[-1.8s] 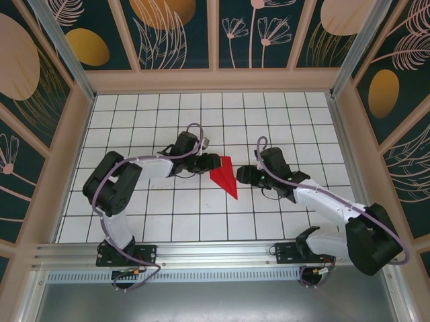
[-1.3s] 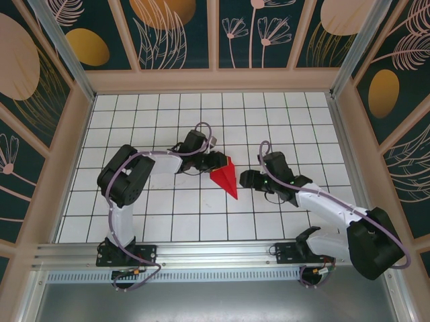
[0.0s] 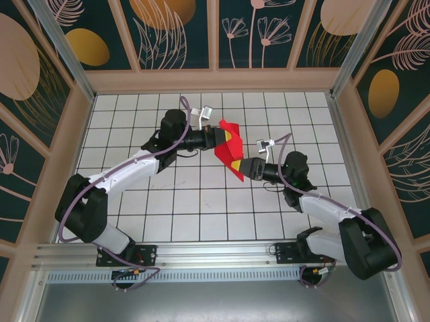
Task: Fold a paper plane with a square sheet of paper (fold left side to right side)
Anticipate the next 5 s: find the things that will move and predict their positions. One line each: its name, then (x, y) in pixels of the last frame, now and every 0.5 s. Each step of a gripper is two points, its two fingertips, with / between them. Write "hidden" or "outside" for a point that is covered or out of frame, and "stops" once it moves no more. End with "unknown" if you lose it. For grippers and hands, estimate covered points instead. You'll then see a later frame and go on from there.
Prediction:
red folded paper: (230, 148) (230, 151) (230, 148) (221, 164) (219, 171) (220, 174) (221, 176) (222, 176) (223, 178) (224, 181) (225, 181)
robot's left gripper: (230, 137)/(230, 136) (226, 140)/(231, 139) (177, 130)/(192, 129) (144, 134)/(159, 131) (143, 136)/(159, 132) (159, 145)/(175, 141) (194, 169)/(205, 165) (207, 166)/(215, 163) (215, 167)/(216, 167) stops
robot's right gripper: (232, 164)/(235, 165) (233, 162)/(234, 162) (235, 158)/(235, 158) (222, 170)/(223, 170) (223, 182)/(225, 179) (211, 191)/(227, 179) (241, 168)/(260, 169) (245, 170)/(258, 173) (238, 168)/(248, 172) (232, 164)/(239, 167) (231, 166)/(235, 168)

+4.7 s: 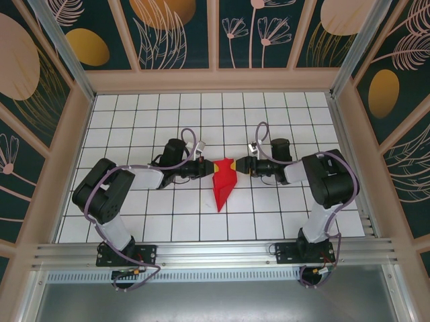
robot's left gripper: (217, 169)/(217, 169) (218, 169)/(219, 169) (202, 162)/(211, 161) (216, 188)/(227, 192) (221, 189)/(236, 195) (217, 193)/(231, 200) (217, 194)/(227, 199) (218, 195)/(224, 199) (220, 197)/(224, 199) (219, 197)/(221, 198) (219, 198)/(220, 198)
robot's right gripper: (231, 166)/(237, 168) (232, 167)/(234, 167) (235, 167)/(235, 167) (235, 169)/(236, 169) (235, 173)/(235, 173) (234, 171)/(235, 172) (234, 172)/(235, 172) (234, 172)/(235, 172) (236, 166)/(242, 170) (248, 167)/(256, 173) (233, 183)/(243, 187)

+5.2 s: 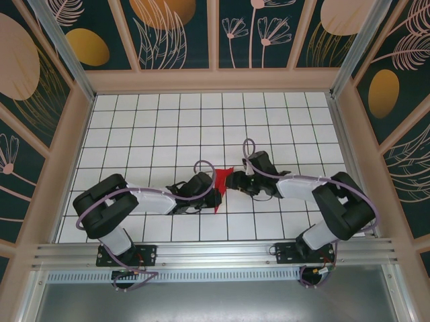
robot's left gripper: (220, 199)/(220, 199) (219, 198)/(219, 198) (218, 199)/(218, 198) (218, 199)/(221, 198) (214, 191)/(220, 189) (208, 187)/(213, 184) (211, 185)/(215, 183) (213, 180)/(217, 178) stops
robot's right gripper: (226, 183)/(237, 187) (223, 182)/(232, 186) (221, 182)/(228, 185) stops

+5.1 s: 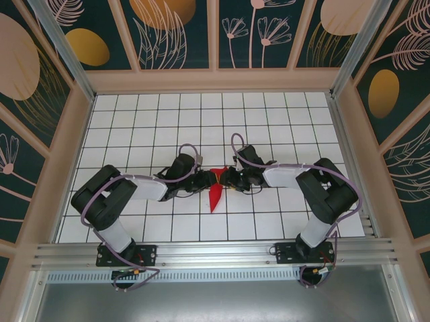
red folded paper: (218, 185) (218, 184) (212, 181) stops
robot's left gripper: (212, 182)/(217, 180) (215, 182)/(216, 181) (210, 178)/(210, 178) stops
robot's right gripper: (220, 183)/(227, 186) (220, 183)/(227, 186) (216, 177)/(228, 182) (210, 155)/(223, 163) (209, 158)/(222, 166) (205, 159)/(219, 167) (204, 160)/(219, 167) (203, 160)/(219, 167) (208, 156)/(223, 164) (225, 163)/(227, 164) (215, 173)/(216, 174)

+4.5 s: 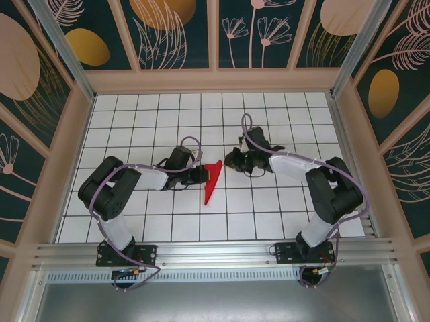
robot's left gripper: (208, 177)/(209, 177) (209, 177)/(209, 177) (209, 177)/(209, 177) (209, 177)/(209, 177) (202, 171)/(205, 171) (212, 188)/(215, 188) (212, 193)/(215, 192) (212, 198)/(215, 197) stops
robot's right gripper: (225, 163)/(227, 164) (215, 173)/(216, 174) (214, 174)/(216, 175) (215, 175)/(216, 176) (214, 176)/(215, 177) (214, 176)/(216, 177) (214, 176)/(216, 177) (214, 176)/(216, 177) (214, 176)/(215, 176) (219, 174)/(220, 174) (213, 185)/(213, 185)

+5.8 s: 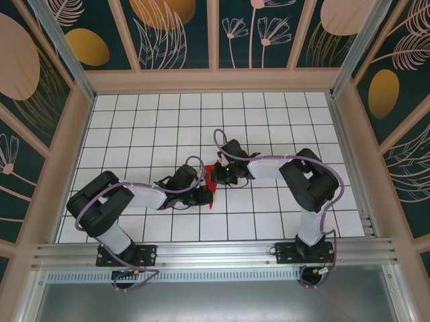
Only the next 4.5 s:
robot's left gripper: (213, 199)/(213, 199) (213, 199)/(213, 199) (213, 199)/(213, 199) (212, 199)/(213, 199) (209, 198)/(210, 198) (212, 200)/(213, 200) (211, 203)/(211, 203) (209, 206)/(209, 206) (207, 210)/(208, 210) (207, 206)/(208, 206)
robot's right gripper: (213, 180)/(213, 180) (216, 169)/(217, 170) (225, 151)/(226, 151) (213, 169)/(213, 170) (213, 174)/(214, 174) stops

